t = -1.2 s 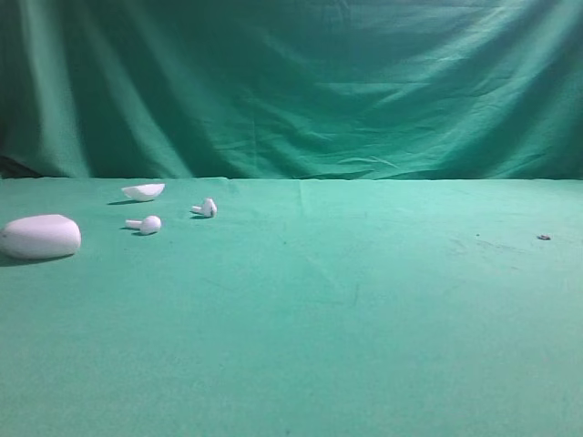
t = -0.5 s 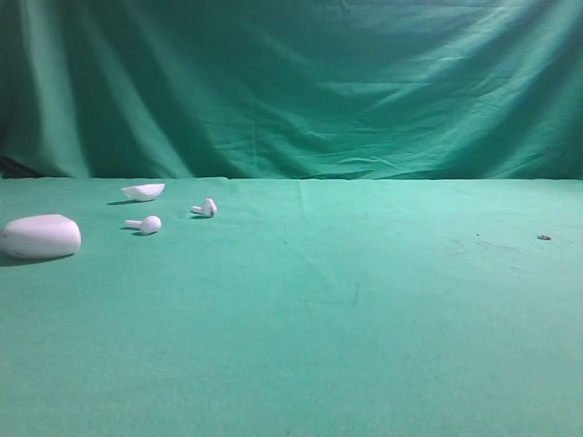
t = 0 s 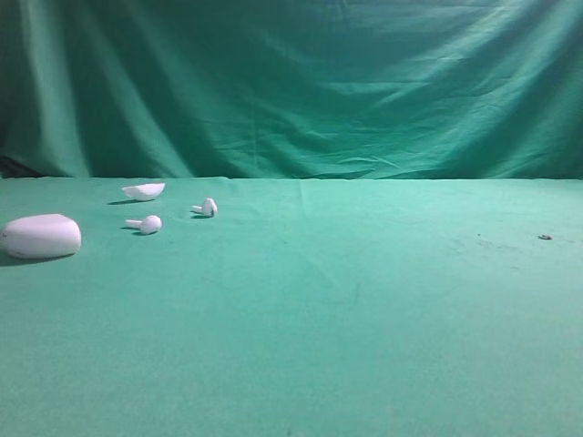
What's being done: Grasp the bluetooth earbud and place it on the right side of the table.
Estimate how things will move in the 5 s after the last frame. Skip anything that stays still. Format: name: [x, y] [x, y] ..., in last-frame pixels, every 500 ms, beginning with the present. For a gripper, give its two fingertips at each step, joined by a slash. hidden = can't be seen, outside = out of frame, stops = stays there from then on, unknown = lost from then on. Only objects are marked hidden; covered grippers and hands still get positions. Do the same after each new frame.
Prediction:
white bluetooth earbud: [206, 208] [206, 208] [206, 208] [206, 208] [206, 208] [206, 208] [210, 197] [267, 122] [445, 46] [573, 137] hidden
black robot gripper: outside outside outside [298, 113]/[314, 113] [202, 173]/[235, 170] [173, 216]/[240, 206] [198, 203]/[223, 201] [210, 175]/[229, 174] outside [572, 169]/[581, 169] [573, 230]/[581, 230]

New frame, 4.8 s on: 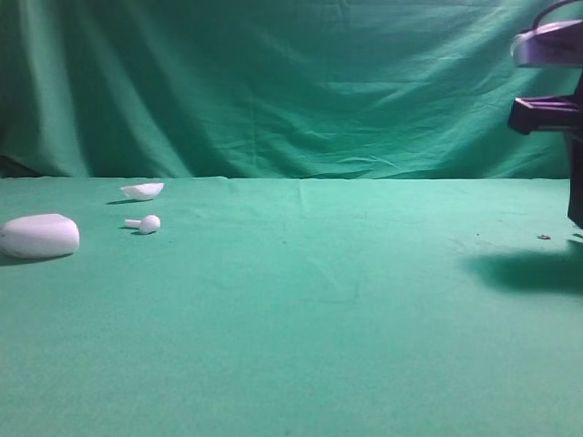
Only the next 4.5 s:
black robot gripper: [579, 229]/[581, 229] [559, 235]/[581, 232] [537, 238]/[581, 234] outside outside outside outside outside outside outside

